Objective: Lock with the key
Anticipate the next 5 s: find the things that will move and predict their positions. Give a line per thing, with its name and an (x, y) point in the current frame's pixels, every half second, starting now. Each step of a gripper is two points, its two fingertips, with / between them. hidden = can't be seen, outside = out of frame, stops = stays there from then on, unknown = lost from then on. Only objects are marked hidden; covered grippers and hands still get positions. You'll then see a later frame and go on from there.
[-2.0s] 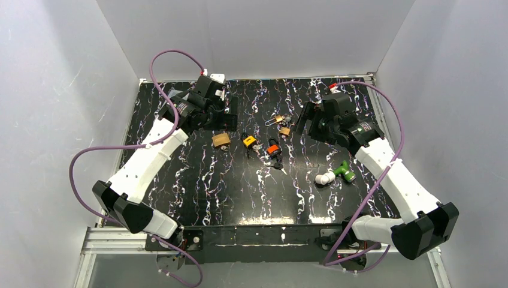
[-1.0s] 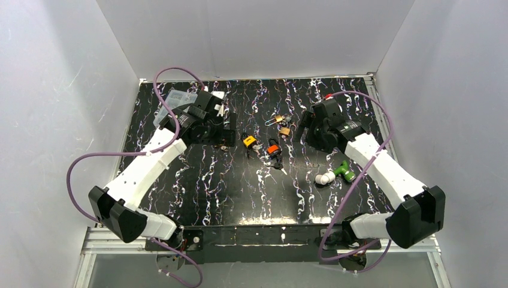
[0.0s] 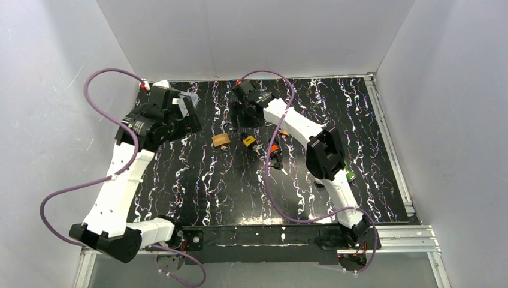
yellow padlock: (249, 141) (249, 141) hidden hidden hidden (258, 137) (265, 153) (264, 155) (264, 152) (264, 146) (264, 130)
small key set: (256, 148) (256, 148) (256, 148) (256, 148) (256, 148) hidden (275, 169) (275, 171) (275, 169) (276, 160) (278, 135)
robot's left gripper: (171, 134)/(197, 126) (172, 134)/(198, 125) (176, 137)/(201, 129) (178, 140)/(204, 133) (183, 140)/(208, 134) (207, 134)/(227, 134) (236, 144)/(246, 146) (248, 149)/(254, 148) (252, 152)/(256, 150) (256, 151)/(256, 150) (252, 134)/(253, 134)
robot's right gripper: (235, 129)/(252, 127) (242, 141)/(259, 135) (240, 145)/(255, 138) (242, 144)/(255, 138) (245, 147)/(256, 142) (254, 140)/(264, 133) (263, 162)/(269, 151) (262, 165)/(266, 152) (261, 162)/(266, 148) (260, 164)/(266, 148) (274, 131)/(280, 118)

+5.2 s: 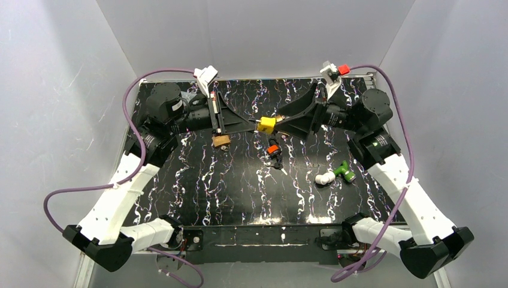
yellow padlock: (264, 125) (267, 114) (269, 112) (269, 121) (268, 129) (267, 131) (267, 132) (266, 133) (264, 135) (262, 137) (259, 138)
robot's left gripper: (254, 126)/(254, 126) (256, 113)/(256, 113) (257, 112)/(257, 112) (254, 122)/(255, 122) (249, 133)/(251, 134) (249, 134)/(251, 135) (252, 134)/(252, 134) (252, 136)/(252, 136) (251, 138)/(251, 138) (250, 141)/(250, 141) (250, 143)/(250, 143)
robot's right gripper: (274, 125)/(276, 110) (275, 120)/(273, 104) (269, 118)/(268, 107) (267, 122)/(268, 117) (269, 130)/(269, 127) (268, 133)/(268, 129) (268, 134)/(268, 131) (266, 134)/(266, 132) (264, 137)/(263, 134) (262, 137)/(261, 135) (258, 139)/(258, 137)

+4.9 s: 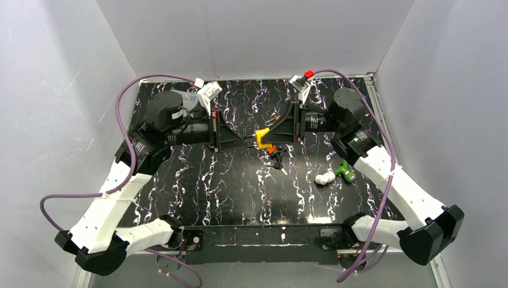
robot's left gripper: (250, 144)/(250, 144) (251, 137)/(251, 137) (251, 137)/(251, 137) (252, 136)/(252, 136) (251, 135)/(251, 135) (253, 139)/(254, 139) (259, 140)/(260, 140) (259, 140)/(260, 140) (259, 141)/(260, 141) (260, 141)/(261, 141) (253, 143)/(254, 144)
robot's right gripper: (259, 140)/(259, 137) (257, 133)/(257, 131) (255, 132)/(256, 130) (252, 129)/(254, 126) (252, 129)/(254, 126) (255, 134)/(255, 132) (262, 136)/(261, 133) (278, 140)/(276, 134) (278, 141)/(276, 137) (276, 140)/(276, 140) (280, 138)/(280, 138)

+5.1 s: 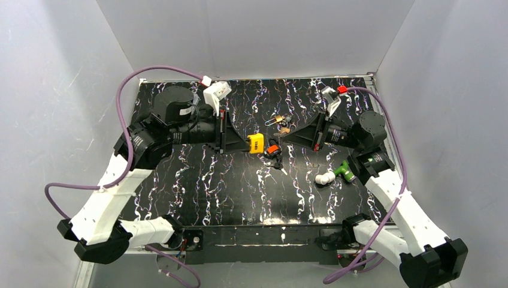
yellow padlock: (253, 144) (222, 153) (183, 167) (174, 171) (180, 173) stops
small key set: (282, 139) (269, 141) (230, 147) (210, 152) (202, 163) (189, 180) (187, 185) stops
robot's left gripper: (249, 145)/(250, 145) (219, 154)/(220, 154) (176, 166)/(177, 166) (170, 170)/(177, 168) (166, 160)/(189, 152) (165, 150)/(189, 140) (168, 151)/(191, 141) (171, 139)/(195, 129) (179, 134)/(201, 124) stops
robot's right gripper: (282, 137)/(282, 137) (269, 143)/(269, 143) (224, 145)/(224, 145) (206, 151)/(206, 151) (202, 157)/(202, 157) (185, 181)/(185, 181) (180, 180)/(188, 178) (191, 164)/(205, 159) (212, 138)/(229, 133) (211, 142)/(228, 135) (212, 143)/(227, 136)

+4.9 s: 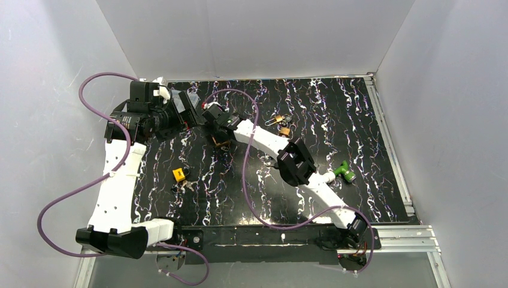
large brass padlock: (221, 138) (228, 147) (244, 153) (256, 149) (261, 148) (261, 147) (262, 143) (263, 134) (264, 122) (268, 115) (269, 121)
robot's left gripper: (181, 132)/(203, 122) (182, 136)/(204, 126) (191, 144)/(211, 134) (212, 126)/(226, 122) (236, 122)/(241, 127) (248, 136)/(248, 141) (250, 141)/(250, 141) (252, 129)/(252, 130) (252, 110)/(252, 110) (256, 103)/(256, 103) (251, 109)/(253, 111)
robot's right gripper: (212, 143)/(228, 136) (218, 149)/(232, 142) (236, 166)/(251, 158) (251, 152)/(262, 148) (262, 151)/(264, 147) (265, 150)/(263, 146) (266, 149)/(264, 145) (269, 136)/(268, 126) (274, 124)/(273, 110) (268, 122)/(267, 113) (268, 123)/(267, 121)

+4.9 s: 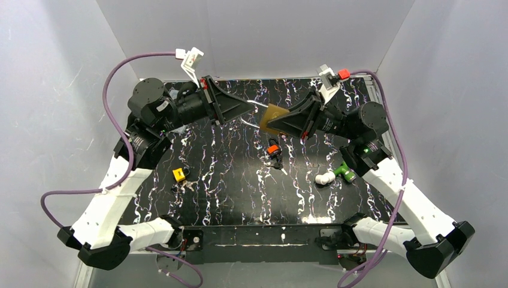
large brass padlock: (268, 118) (271, 136) (271, 145) (269, 148) (267, 150) (265, 152) (263, 153) (261, 151) stops
robot's left gripper: (254, 105)/(254, 106) (242, 131)/(244, 135) (240, 139)/(244, 143) (246, 143)/(248, 145) (247, 147)/(247, 147) (246, 150)/(246, 150) (245, 150)/(246, 151) (247, 147)/(247, 147) stops
robot's right gripper: (267, 121)/(267, 118) (271, 143)/(270, 140) (271, 148)/(271, 145) (270, 152)/(269, 149) (268, 154)/(268, 152) (266, 157)/(265, 155) (261, 157)/(261, 155) (259, 155)/(260, 154) stops

